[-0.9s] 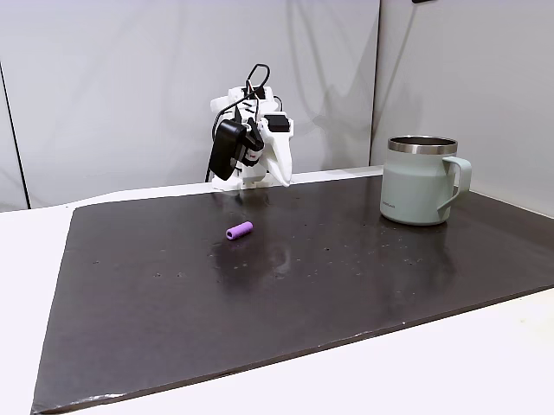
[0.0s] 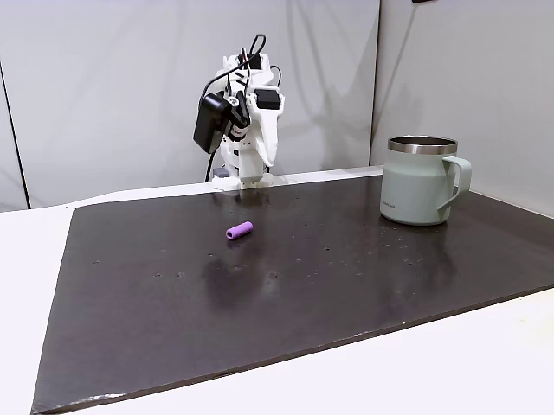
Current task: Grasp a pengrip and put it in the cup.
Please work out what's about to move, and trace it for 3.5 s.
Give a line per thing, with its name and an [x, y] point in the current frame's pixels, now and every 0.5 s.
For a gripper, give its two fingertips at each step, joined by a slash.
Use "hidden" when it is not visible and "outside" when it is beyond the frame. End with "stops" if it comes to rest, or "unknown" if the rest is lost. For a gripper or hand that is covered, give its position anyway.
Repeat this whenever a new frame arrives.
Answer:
purple pen grip: [240, 230] [240, 230] [240, 230] [239, 231] [235, 223] [325, 138] [396, 111] [413, 113]
white robot gripper: [267, 165]/[271, 166] [251, 192]/[263, 190] [237, 215]/[251, 217] [232, 232]/[244, 236] [233, 222]/[236, 226] [321, 137]/[327, 140] [390, 114]/[400, 111] [407, 115]/[418, 112]

